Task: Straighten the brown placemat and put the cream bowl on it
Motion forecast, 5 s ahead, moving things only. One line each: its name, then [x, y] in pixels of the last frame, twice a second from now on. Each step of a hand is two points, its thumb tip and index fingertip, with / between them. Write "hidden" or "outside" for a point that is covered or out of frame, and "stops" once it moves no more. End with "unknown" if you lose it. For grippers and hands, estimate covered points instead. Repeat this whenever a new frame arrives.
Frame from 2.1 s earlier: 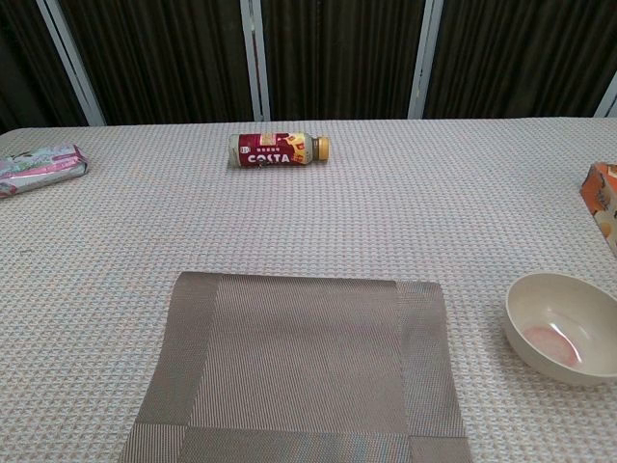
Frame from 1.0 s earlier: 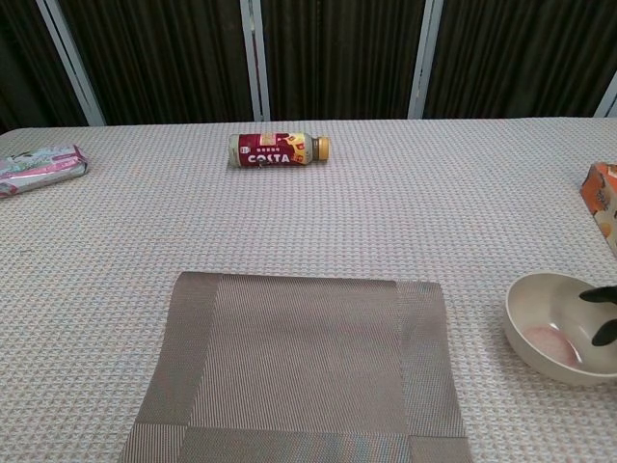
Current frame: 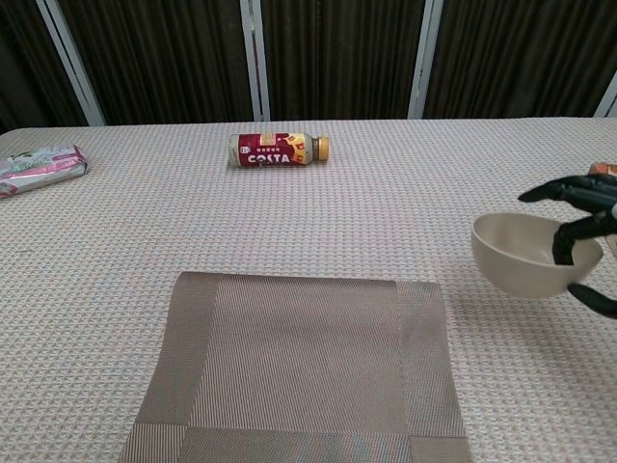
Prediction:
cream bowl: [536, 254] [515, 153] [522, 179] [523, 189] stops
left robot hand: outside outside outside outside outside [51, 438]/[83, 395] [96, 461]/[131, 433] [104, 461]/[140, 442] [116, 461]/[149, 449] [123, 457]/[138, 453] [151, 429]/[157, 422]
right robot hand: [571, 287]/[565, 267] [536, 170]/[533, 149] [539, 195]/[518, 132] outside outside outside outside outside outside outside outside

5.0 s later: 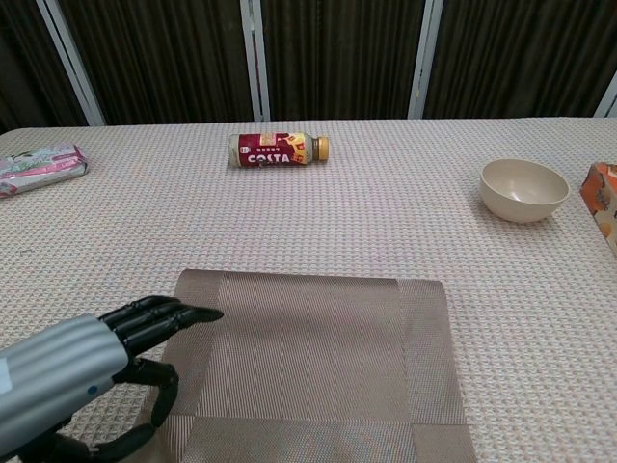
brown placemat: [305, 367] [295, 347] [274, 297] [264, 305] [264, 305] [264, 305] [262, 304] [259, 303] [255, 301] [258, 303] [262, 313]
left robot hand: [151, 429]/[157, 422] [224, 199]/[227, 190] [148, 124]/[146, 115] [67, 176]/[69, 91] outside outside outside outside outside outside outside
right robot hand: outside outside outside outside [606, 310]/[513, 205] [504, 380]/[411, 299] [454, 393]/[370, 324] [423, 379]/[353, 320] [415, 356]/[366, 320] [424, 358]/[398, 340] [424, 359]/[418, 354]

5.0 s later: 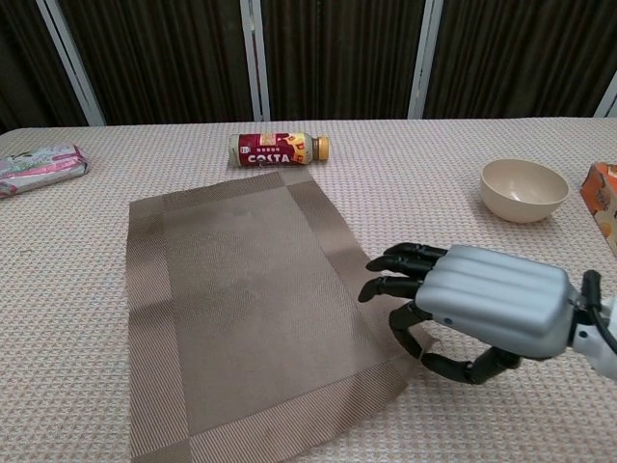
brown placemat: [262, 313] [401, 338] [431, 307] [428, 310] stops
left robot hand: outside outside outside outside outside [121, 287]/[169, 225] [161, 318]/[209, 259] [179, 318]/[228, 261] [185, 322]/[231, 269] [186, 319]/[230, 270] [207, 305]/[239, 275]
right robot hand: [424, 359]/[418, 354] [615, 328]/[607, 316] [601, 235]/[541, 214] [606, 210]/[493, 175] outside outside outside outside outside outside outside

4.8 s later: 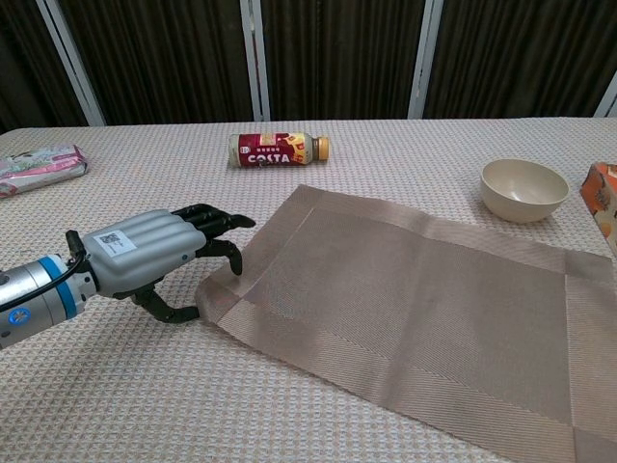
brown placemat: [427, 312] [429, 311] [428, 311] [402, 325] [368, 345] [332, 354] [311, 357] [305, 358] stops
left robot hand: [198, 312]/[237, 272] [220, 295]/[241, 279] [233, 279]/[245, 273] [206, 302]/[222, 291] [163, 368]/[182, 359] [118, 390]/[134, 385] [95, 397]/[111, 395] [6, 395]/[113, 255] outside outside outside
right robot hand: outside outside outside outside outside outside outside outside outside [577, 225]/[540, 162] [553, 225]/[529, 184]

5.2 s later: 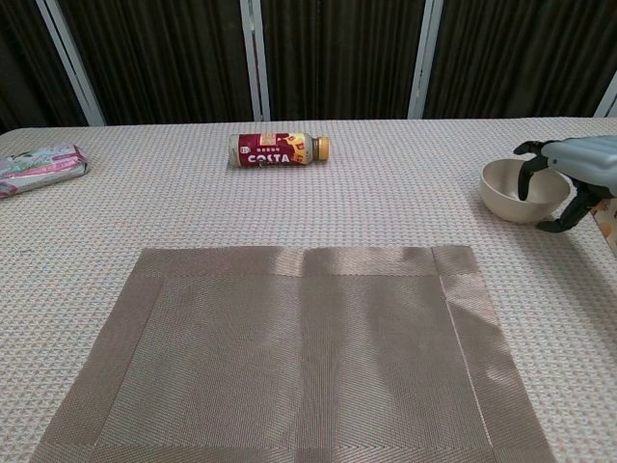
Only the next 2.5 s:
cream bowl: [524, 190] [516, 190] [483, 179] [377, 208] [271, 286] [270, 312]
right robot hand: [539, 226]/[523, 198] [528, 210]/[521, 191] [513, 189]/[506, 169] [423, 219]/[411, 195] [320, 300]/[303, 277] [321, 337]/[296, 307]

